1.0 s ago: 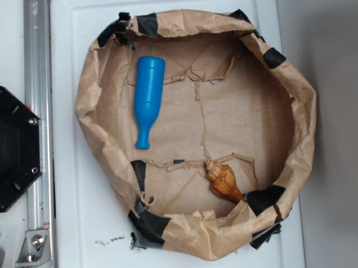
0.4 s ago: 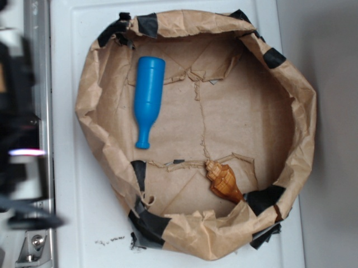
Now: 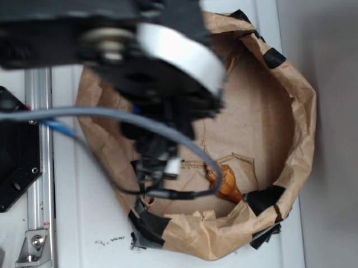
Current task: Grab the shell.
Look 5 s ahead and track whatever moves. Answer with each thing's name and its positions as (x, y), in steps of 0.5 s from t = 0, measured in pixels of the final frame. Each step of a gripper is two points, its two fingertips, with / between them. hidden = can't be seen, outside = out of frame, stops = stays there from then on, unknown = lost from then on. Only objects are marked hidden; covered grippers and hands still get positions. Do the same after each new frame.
brown spiral shell: (224, 181) (224, 181) hidden hidden (223, 201) (223, 201) (223, 201) hidden hidden hidden (213, 132)
black robot gripper: (167, 159)/(178, 100) (192, 187)/(208, 131) (206, 201)/(221, 156) (211, 198)/(218, 174) (206, 179)/(213, 148) (192, 168)/(209, 113) (214, 198)/(232, 145) (214, 214)/(230, 173) (218, 211)/(226, 189) (210, 197)/(216, 174) (200, 144)/(205, 120)

